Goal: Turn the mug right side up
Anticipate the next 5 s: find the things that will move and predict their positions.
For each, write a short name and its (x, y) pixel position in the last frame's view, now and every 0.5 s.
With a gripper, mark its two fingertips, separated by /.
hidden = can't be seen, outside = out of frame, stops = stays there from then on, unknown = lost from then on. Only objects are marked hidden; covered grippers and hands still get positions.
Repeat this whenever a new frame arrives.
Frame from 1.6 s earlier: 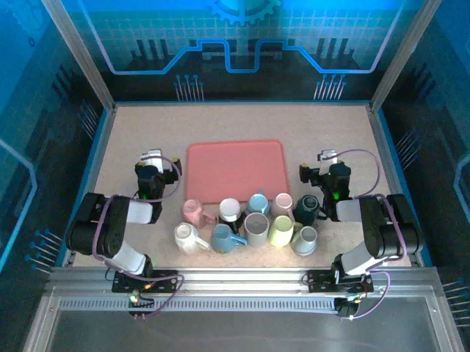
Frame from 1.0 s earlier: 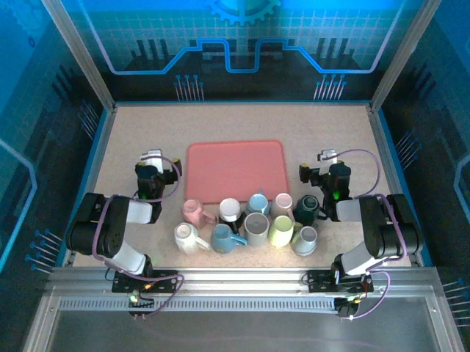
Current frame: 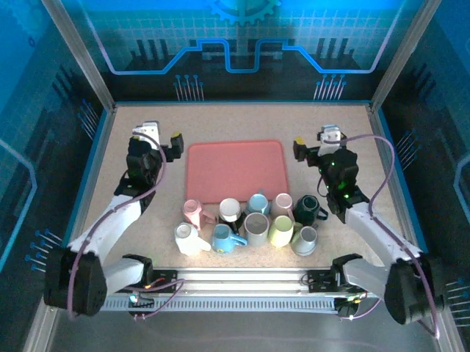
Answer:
pink mug: (197, 214) (197, 214) (197, 214) (197, 214) (197, 214) (197, 215) (198, 213) (203, 195) (212, 166) (223, 145) (237, 129)
robot's left gripper: (147, 135)/(175, 134) (156, 159)/(186, 156) (138, 198)/(165, 185) (119, 207)/(145, 190) (118, 207)/(144, 189) (118, 207)/(145, 189) (119, 207)/(145, 190) (119, 208)/(145, 190) (122, 200)/(148, 183) (188, 177)/(202, 165) (218, 164)/(220, 151)
robot's right gripper: (300, 138)/(329, 133) (266, 159)/(291, 138) (221, 199)/(238, 176) (191, 210)/(201, 186) (182, 217)/(192, 194) (188, 219)/(198, 197) (191, 219)/(200, 201) (190, 216)/(198, 200) (190, 172)/(205, 161) (240, 136)/(250, 142) (247, 120)/(248, 129)

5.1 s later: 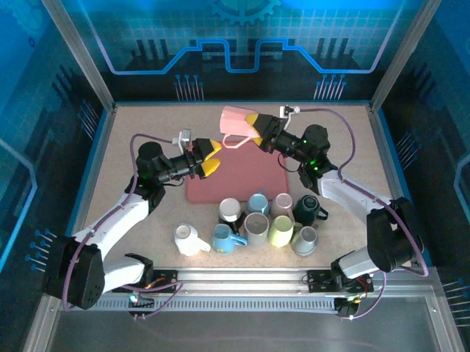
pink mug: (239, 125) (232, 129) (228, 130) (219, 136) (206, 147) (197, 147) (195, 142) stops
robot's left gripper: (219, 161)/(220, 148) (224, 150)/(224, 142) (224, 148)/(224, 147) (207, 140)/(210, 140) (198, 159)/(201, 159) (195, 164)/(198, 164) (191, 152)/(194, 152) (182, 156)/(197, 156) (178, 149)/(195, 146) (145, 186)/(165, 179) (126, 193)/(147, 185)
robot's right gripper: (248, 119)/(248, 128) (239, 124)/(239, 133) (238, 126)/(237, 137) (253, 124)/(270, 127) (261, 160)/(286, 150) (259, 175)/(284, 162) (260, 182)/(284, 169) (258, 183)/(282, 169) (230, 203)/(248, 178) (190, 236)/(194, 206) (175, 240)/(186, 213)

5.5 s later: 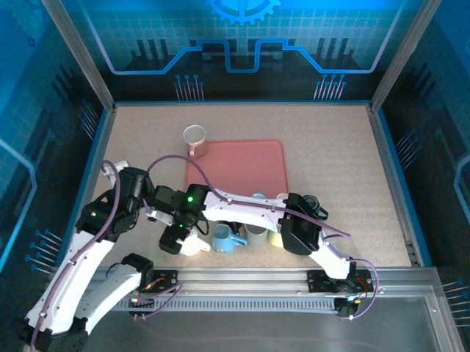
white mug: (190, 240) (191, 239) (191, 238) (194, 232) (208, 206) (222, 180) (233, 158) (236, 154) (233, 154) (231, 153) (229, 153)
robot's left gripper: (124, 192)/(145, 185) (119, 193)/(140, 184) (110, 196)/(132, 186) (109, 197)/(131, 187) (118, 191)/(140, 182) (174, 187)/(191, 183) (208, 184)/(218, 181) (217, 182)/(223, 179) (223, 175)/(225, 172) (225, 164)/(225, 163) (221, 173)/(221, 173)
robot's right gripper: (171, 246)/(183, 221) (176, 245)/(189, 220) (181, 245)/(191, 224) (184, 239)/(194, 223) (193, 181)/(209, 176) (227, 158)/(238, 163) (239, 149)/(246, 156) (241, 145)/(247, 153) (242, 141)/(245, 150) (238, 141)/(238, 150) (238, 145)/(242, 155)

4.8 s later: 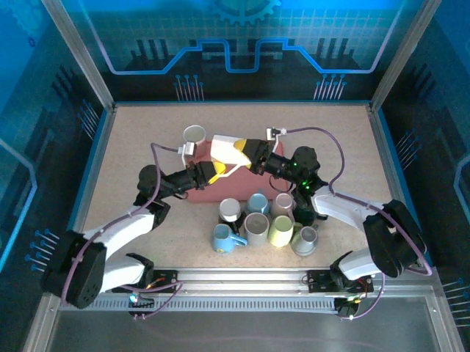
white mug: (230, 153) (228, 153) (224, 151) (223, 146) (219, 142) stops
robot's left gripper: (224, 168)/(224, 167) (220, 168)/(222, 168) (218, 163)/(221, 163) (220, 153)/(224, 153) (214, 154)/(218, 154) (211, 148)/(220, 149) (208, 147)/(221, 147) (204, 149)/(217, 148) (188, 180)/(201, 180) (180, 198)/(194, 200) (182, 202)/(195, 205)
robot's right gripper: (237, 144)/(237, 152) (252, 142)/(267, 149) (269, 154)/(292, 156) (269, 159)/(293, 160) (267, 164)/(291, 165) (263, 167)/(288, 167) (263, 170)/(288, 165) (253, 201)/(274, 184) (262, 212)/(283, 192) (287, 210)/(303, 185) (302, 207)/(309, 179)

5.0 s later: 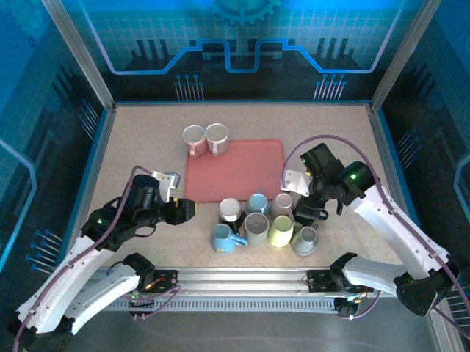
dark green mug: (308, 210) (308, 210) (308, 210) (308, 210) (309, 205) (308, 200) (299, 146) (280, 151) (265, 154) (264, 146) (262, 148)
robot's left gripper: (182, 202)/(195, 205) (182, 202)/(196, 205) (183, 202)/(197, 205) (181, 202)/(195, 205) (180, 201)/(194, 204) (180, 201)/(194, 204) (181, 201)/(195, 204) (194, 197)/(208, 199) (220, 186)/(230, 185) (238, 177)/(243, 173) (242, 169)/(245, 168)
robot's right gripper: (302, 208)/(309, 179) (307, 208)/(309, 181) (304, 210)/(305, 184) (307, 220)/(309, 196) (308, 213)/(312, 194) (307, 207)/(313, 190) (297, 151)/(313, 135) (268, 159)/(287, 153) (262, 155)/(271, 160) (268, 144)/(266, 149) (262, 151)/(257, 155)

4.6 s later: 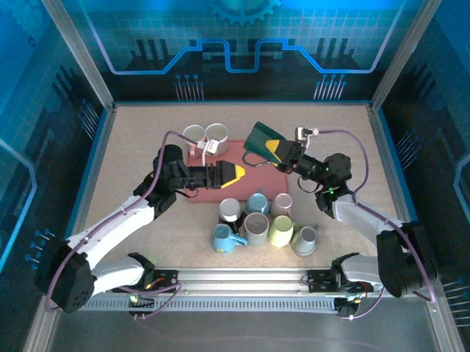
dark green mug: (264, 144) (261, 149) (258, 153) (255, 153) (254, 149) (252, 146) (246, 142) (242, 139) stops
robot's left gripper: (239, 176)/(244, 173) (242, 168)/(244, 167) (244, 167)/(244, 166) (241, 161)/(242, 161) (248, 151)/(252, 152) (248, 152)/(252, 153) (239, 150)/(242, 151) (236, 147)/(240, 148) (232, 149)/(243, 149) (224, 137)/(237, 136) (183, 171)/(198, 173)
robot's right gripper: (267, 144)/(264, 149) (261, 154)/(256, 158) (260, 155)/(255, 157) (263, 155)/(271, 156) (281, 163)/(305, 160) (284, 175)/(308, 168) (285, 181)/(309, 175) (285, 184)/(309, 177) (284, 187)/(308, 180) (269, 208)/(288, 188) (236, 249)/(233, 218)

